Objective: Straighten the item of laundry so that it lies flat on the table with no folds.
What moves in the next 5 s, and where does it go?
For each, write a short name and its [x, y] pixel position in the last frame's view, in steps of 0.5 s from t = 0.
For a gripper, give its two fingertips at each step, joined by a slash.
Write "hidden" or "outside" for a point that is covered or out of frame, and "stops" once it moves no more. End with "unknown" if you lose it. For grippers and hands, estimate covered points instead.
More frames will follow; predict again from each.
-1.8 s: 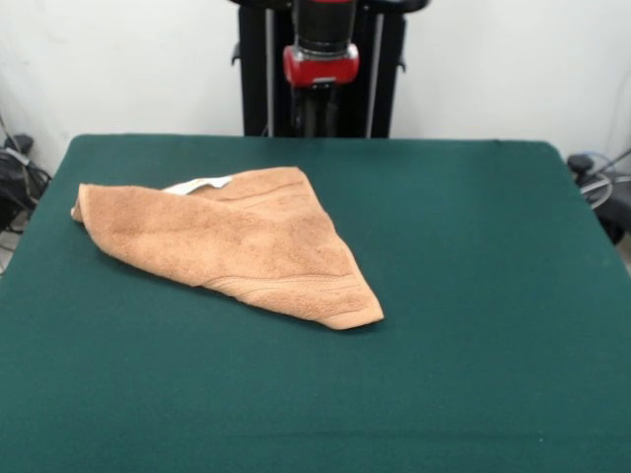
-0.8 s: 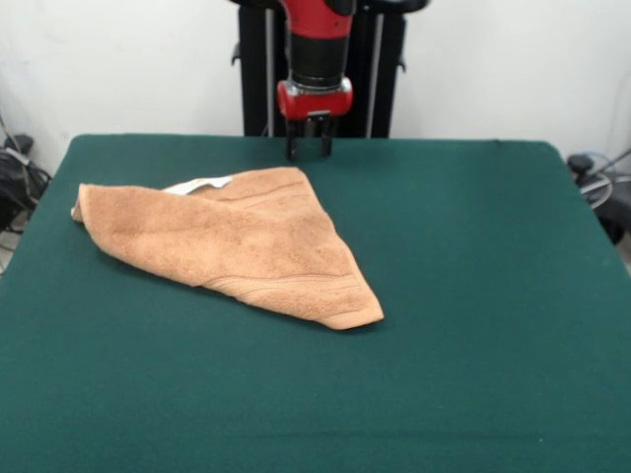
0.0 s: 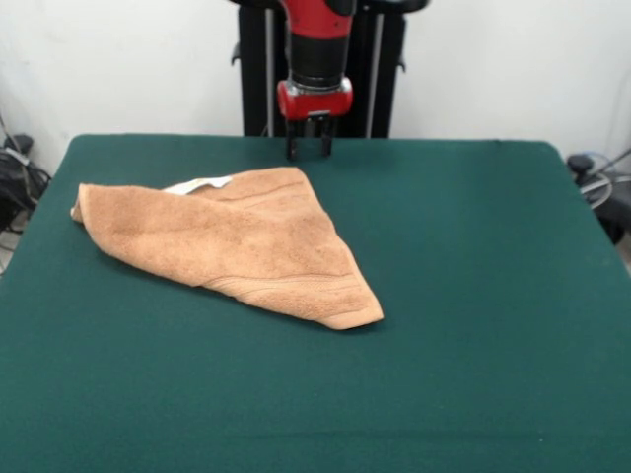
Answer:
gripper: [325, 153]/[301, 156] [325, 152]/[301, 156] [325, 152]/[301, 157] [325, 153]/[301, 157] [324, 152]/[301, 157] [324, 152]/[301, 157] [324, 152]/[300, 157] [325, 152]/[301, 158] [323, 159]/[299, 164] [320, 164]/[295, 169] [321, 164]/[297, 169]

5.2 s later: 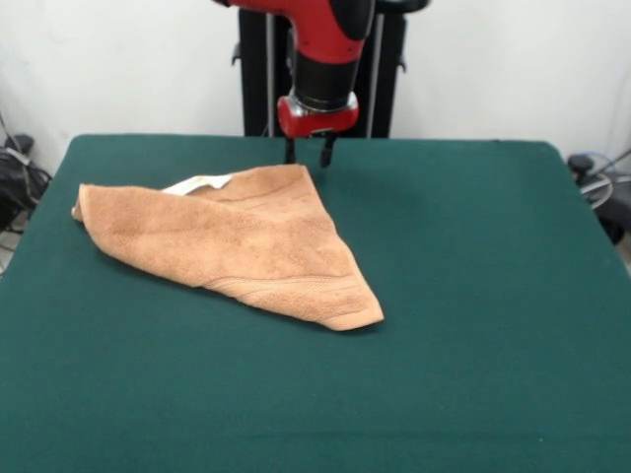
gripper: [322, 164]/[298, 169] [323, 165]/[298, 170] [320, 164]/[295, 168] [319, 164]/[293, 168] [320, 163]/[294, 167] [318, 162]/[292, 165] [317, 156]/[290, 159] [306, 155]/[279, 158] [301, 157]/[274, 160] [324, 151]/[300, 156] [321, 156]/[298, 160]

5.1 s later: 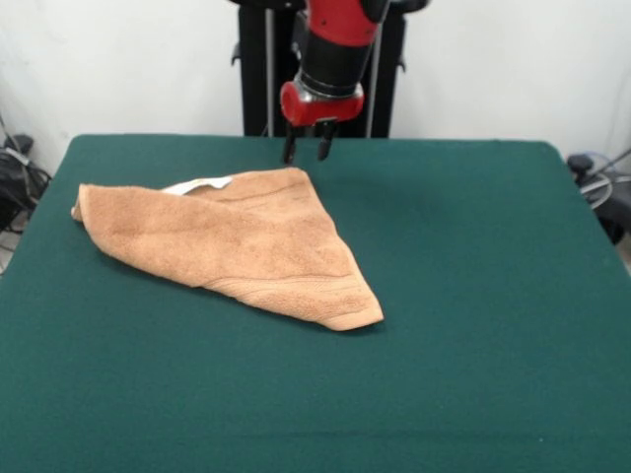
gripper: [318, 157]/[294, 162] [310, 155]/[287, 158] [305, 153]/[282, 155] [301, 153]/[278, 156] [304, 157]/[281, 161] [304, 157]/[283, 161] [305, 160]/[284, 163] [302, 162]/[280, 166] stops

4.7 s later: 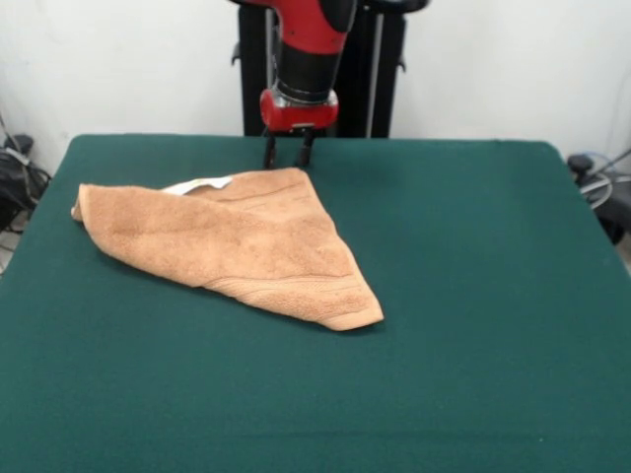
gripper: [301, 163]/[278, 166] [303, 163]/[278, 167] [304, 164]/[278, 168] [306, 163]/[281, 168] [308, 164]/[286, 169] [308, 164]/[286, 169] stops

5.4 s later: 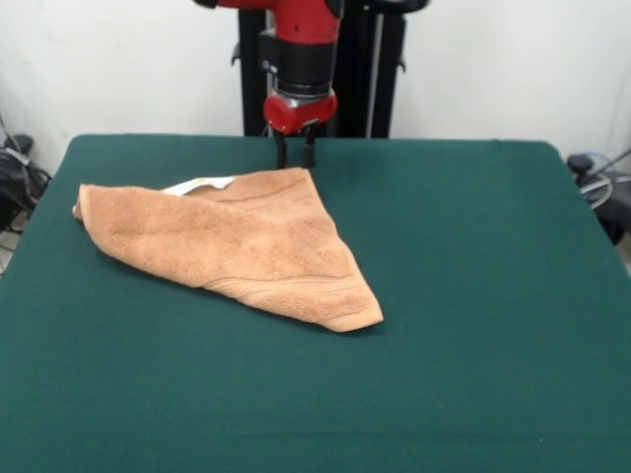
gripper: [307, 163]/[290, 171] [308, 163]/[290, 172] [308, 163]/[290, 172] [309, 164]/[291, 173] [317, 168]/[299, 178] [321, 170]/[302, 179] [318, 170]/[299, 180] [309, 168]/[288, 177] [306, 166]/[285, 174] [310, 166]/[289, 175] [323, 172]/[305, 181]

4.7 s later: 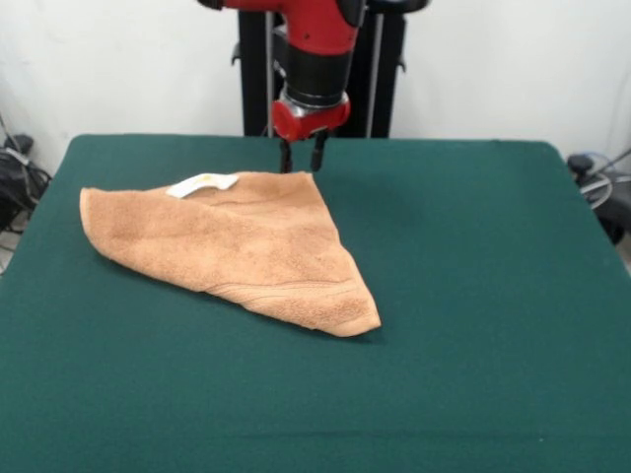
gripper: [315, 168]/[295, 177] [324, 172]/[306, 182] [318, 172]/[299, 181] [303, 166]/[282, 174] [306, 158]/[283, 165] [320, 158]/[298, 165] [329, 176]/[308, 184] [327, 179]/[307, 187] [326, 179]/[306, 187] [320, 178]/[300, 186] [310, 178]/[290, 185]

